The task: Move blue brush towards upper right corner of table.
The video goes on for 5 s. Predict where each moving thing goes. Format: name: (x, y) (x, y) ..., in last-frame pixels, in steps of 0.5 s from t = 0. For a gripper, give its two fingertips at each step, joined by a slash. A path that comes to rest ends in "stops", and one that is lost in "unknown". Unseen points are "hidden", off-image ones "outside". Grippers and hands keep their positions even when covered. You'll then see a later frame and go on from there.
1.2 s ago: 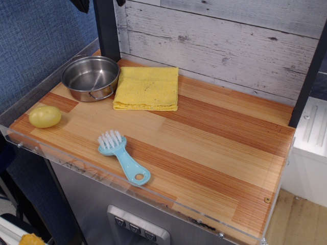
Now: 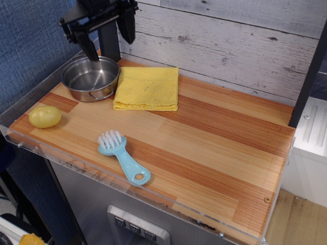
light blue brush with white bristles: (123, 157) (123, 157) (121, 158) (119, 160) (119, 160) (120, 158) (118, 144) (122, 88) (145, 53) (192, 58) (212, 92)
black robot gripper: (96, 61)/(131, 43) (94, 119)/(132, 105) (91, 139)/(130, 128) (88, 150)/(127, 141) (89, 156)/(125, 149) (94, 153)/(123, 148) (91, 139)/(121, 133) (92, 85)/(123, 77) (115, 52)/(145, 43) (164, 57)/(192, 48) (186, 87)/(214, 82)

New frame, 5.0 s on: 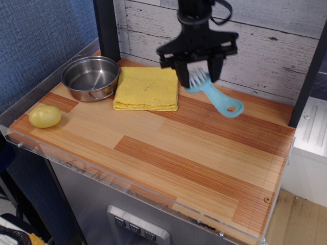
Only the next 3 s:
light blue brush with white bristles: (212, 92) (221, 118) (222, 124) (222, 125) stops
black robot gripper: (186, 87)/(214, 82) (198, 112)/(225, 108) (199, 116)/(226, 114) (196, 118)/(226, 116) (191, 119)/(228, 117) (194, 108)/(233, 106) (193, 75)/(236, 70)

